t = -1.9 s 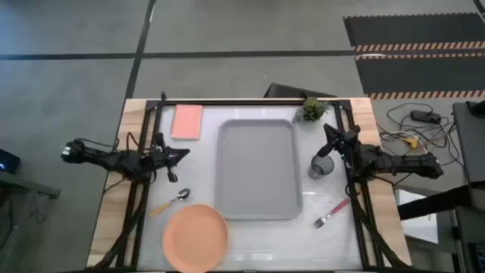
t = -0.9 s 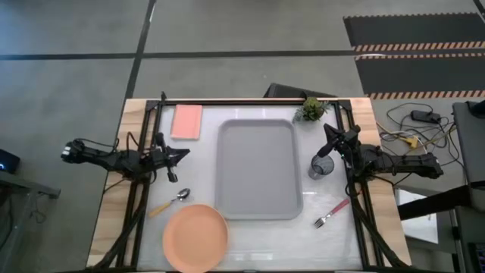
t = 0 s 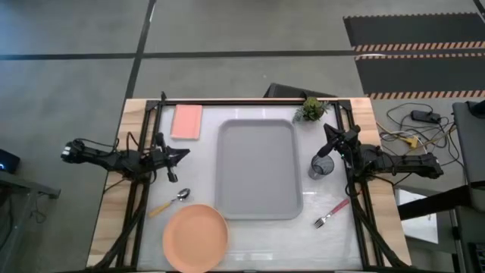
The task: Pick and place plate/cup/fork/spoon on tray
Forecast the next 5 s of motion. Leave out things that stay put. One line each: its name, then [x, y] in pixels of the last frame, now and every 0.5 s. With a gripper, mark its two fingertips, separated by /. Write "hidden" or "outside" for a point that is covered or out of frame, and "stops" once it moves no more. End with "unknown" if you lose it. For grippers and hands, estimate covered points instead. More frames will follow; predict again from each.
robot's left gripper: [189, 151]/[189, 151] [189, 152]/[189, 152] [189, 152]/[189, 152] [189, 152]/[189, 152] [188, 149]/[188, 149] [178, 139]/[178, 139] stops
robot's right gripper: [323, 126]/[323, 126] [323, 126]/[323, 126] [321, 128]/[321, 128] [318, 129]/[318, 129] [314, 131]/[314, 131] [305, 135]/[305, 135] [304, 157]/[304, 157] [323, 166]/[323, 166] [319, 167]/[321, 166] [312, 169]/[317, 164] [311, 170]/[315, 167]

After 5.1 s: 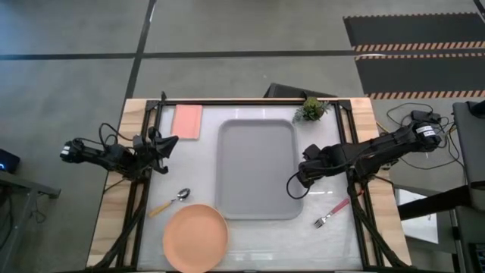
robot's right gripper: [311, 169]/[314, 167] [312, 168]/[312, 168] [307, 157]/[307, 157] [286, 141]/[286, 141] [257, 135]/[257, 135] [239, 137]/[239, 137] [234, 134]/[234, 134] [232, 135]/[233, 131] [241, 147]/[242, 142] [254, 180]/[254, 177] [267, 176]/[267, 174]

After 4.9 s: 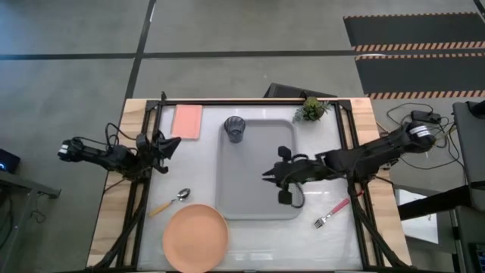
robot's left gripper: [182, 140]/[182, 140] [194, 152]/[194, 152] [212, 163]/[212, 163] [214, 192]/[214, 192] [203, 216]/[203, 216] [199, 212]/[199, 213] [199, 200]/[200, 209] [202, 200]/[202, 209] [201, 200]/[201, 209] [200, 206]/[199, 208] [200, 211]/[200, 211]
robot's right gripper: [263, 177]/[263, 175] [281, 172]/[281, 169] [289, 171]/[289, 168] [289, 171]/[289, 169] [289, 168]/[289, 166] stops

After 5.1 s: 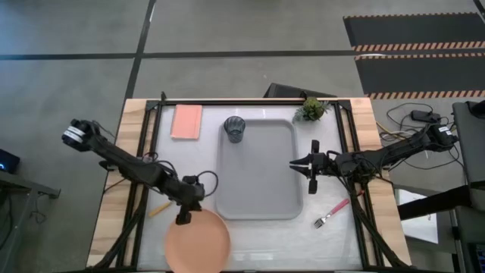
orange plate: [198, 244] [228, 215] [242, 199] [255, 183] [259, 177] [256, 178] stops
robot's left gripper: [201, 210]/[201, 210] [214, 183]/[214, 183] [231, 166]/[231, 166] [238, 157]/[238, 157] [236, 158]/[236, 158] [234, 159]/[234, 159] [231, 159]/[231, 160] [232, 159]/[234, 161] [244, 167]/[245, 171] [242, 163]/[243, 168] [239, 162]/[240, 166]
robot's right gripper: [289, 165]/[290, 163] [291, 165]/[292, 163] [304, 156]/[304, 154] [313, 151]/[314, 149] [313, 151]/[314, 149] [313, 152]/[313, 149] [313, 152]/[313, 149] [313, 152]/[313, 149] [306, 159]/[306, 157] [307, 185]/[307, 183] [331, 213]/[331, 210]

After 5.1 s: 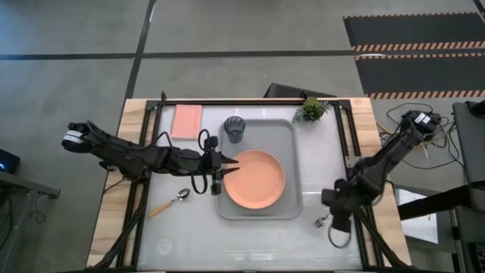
fork with pink handle: [332, 213] [331, 211] [330, 210] [329, 209] [329, 209] [329, 206] [329, 199] [311, 175] [289, 148] [275, 130] [272, 129]
robot's left gripper: [239, 162]/[239, 167] [236, 161]/[236, 165] [235, 161]/[236, 166] [235, 161]/[236, 166] [235, 162]/[235, 166] [233, 159]/[234, 163] [221, 144]/[222, 148] [215, 142]/[216, 146] stops
robot's right gripper: [335, 217]/[335, 215] [335, 217]/[335, 215] [332, 219]/[331, 209] [331, 215]/[330, 209] [328, 213]/[327, 205] [325, 211]/[324, 210] [328, 206]/[328, 205] [309, 178]/[309, 177] [284, 142]/[284, 142] [271, 132]/[271, 132] [270, 130]/[270, 129]

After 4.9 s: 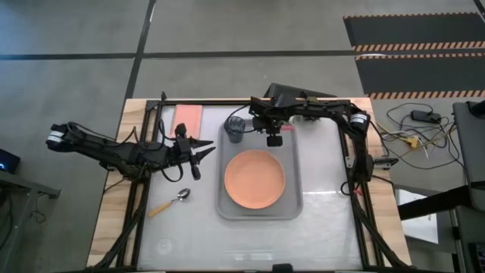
spoon with yellow handle: [169, 203] [169, 203] [169, 203] [169, 203] [169, 203] [169, 203] [169, 203] [169, 203] [169, 204] [173, 204] [186, 200]
robot's left gripper: [213, 142]/[215, 146] [213, 142]/[215, 146] [213, 142]/[214, 146] [213, 142]/[214, 146] [210, 151]/[211, 155] [194, 186]/[195, 187] [173, 206]/[174, 207] [165, 200]/[169, 205] [166, 200]/[170, 206] [170, 203]/[171, 204] [192, 201]/[193, 202]
robot's right gripper: [270, 130]/[270, 129] [269, 132]/[269, 131] [267, 131]/[266, 128] [271, 134]/[271, 132] [259, 149]/[260, 148] [269, 155]/[269, 154] [272, 157]/[272, 156] stops

